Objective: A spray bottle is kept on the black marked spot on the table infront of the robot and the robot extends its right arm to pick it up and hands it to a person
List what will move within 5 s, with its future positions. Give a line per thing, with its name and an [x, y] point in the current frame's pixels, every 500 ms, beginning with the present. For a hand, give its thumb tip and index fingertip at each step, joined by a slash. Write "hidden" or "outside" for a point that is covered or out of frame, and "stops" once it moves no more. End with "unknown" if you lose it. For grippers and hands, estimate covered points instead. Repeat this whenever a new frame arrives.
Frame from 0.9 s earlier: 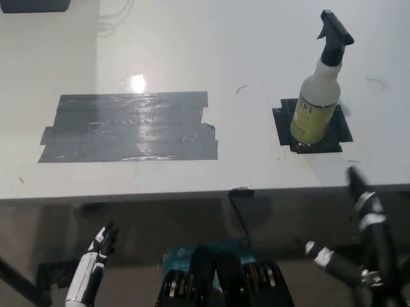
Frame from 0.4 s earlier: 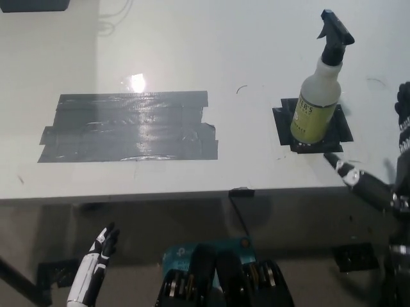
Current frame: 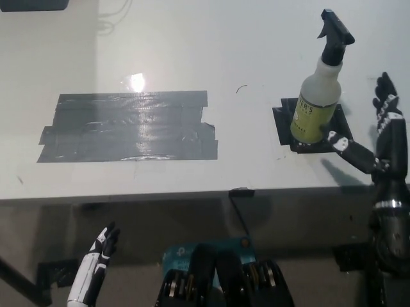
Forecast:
spray bottle with green label: [320, 93] [321, 92] [321, 92] [330, 85] [328, 57] [270, 44] [214, 51] [196, 35] hidden hidden hidden
left robot hand: [106, 228]/[115, 223] [107, 226]/[115, 220] [107, 224]/[115, 218] [107, 221]/[115, 215] [108, 218]/[116, 212] [109, 216]/[116, 211] [109, 215]/[118, 209] [112, 215]/[119, 209] stops
right robot hand: [322, 128]/[385, 73] [293, 121]/[349, 72] [291, 124]/[332, 81] [301, 119]/[335, 84] [293, 87]/[334, 60] [240, 77]/[284, 44] [196, 85]/[233, 46] [185, 83]/[216, 33] [219, 114]/[254, 49] [265, 185]/[297, 113] [295, 255]/[318, 187]
human hand: outside outside outside outside outside outside [174, 22]/[184, 32] [175, 4]/[187, 12] outside outside outside

